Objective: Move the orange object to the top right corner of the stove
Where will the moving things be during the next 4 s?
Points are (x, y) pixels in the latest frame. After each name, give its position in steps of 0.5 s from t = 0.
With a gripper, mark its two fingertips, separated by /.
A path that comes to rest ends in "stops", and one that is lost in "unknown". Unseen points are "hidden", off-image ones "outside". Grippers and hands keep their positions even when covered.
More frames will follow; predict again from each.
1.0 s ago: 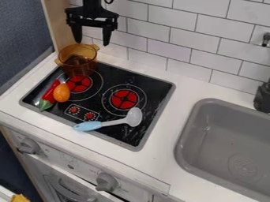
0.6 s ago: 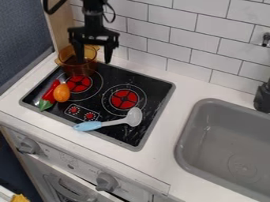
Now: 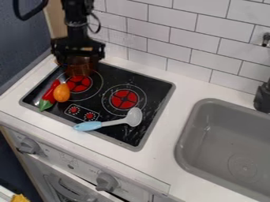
orange ball: (62, 93) (61, 92) (60, 90) (64, 89) (70, 83) (87, 73) (124, 79) (136, 82) (148, 84)
red chili pepper: (50, 95) (51, 95) (55, 96) (62, 97) (67, 98) stops
black robot gripper: (64, 69)/(94, 70) (47, 86)/(77, 87) (49, 92)/(72, 94) (54, 95)/(74, 97) (61, 90)/(81, 91) (76, 80)/(99, 81) (112, 85)/(136, 89) (124, 87)/(147, 92) (135, 89)/(159, 94)

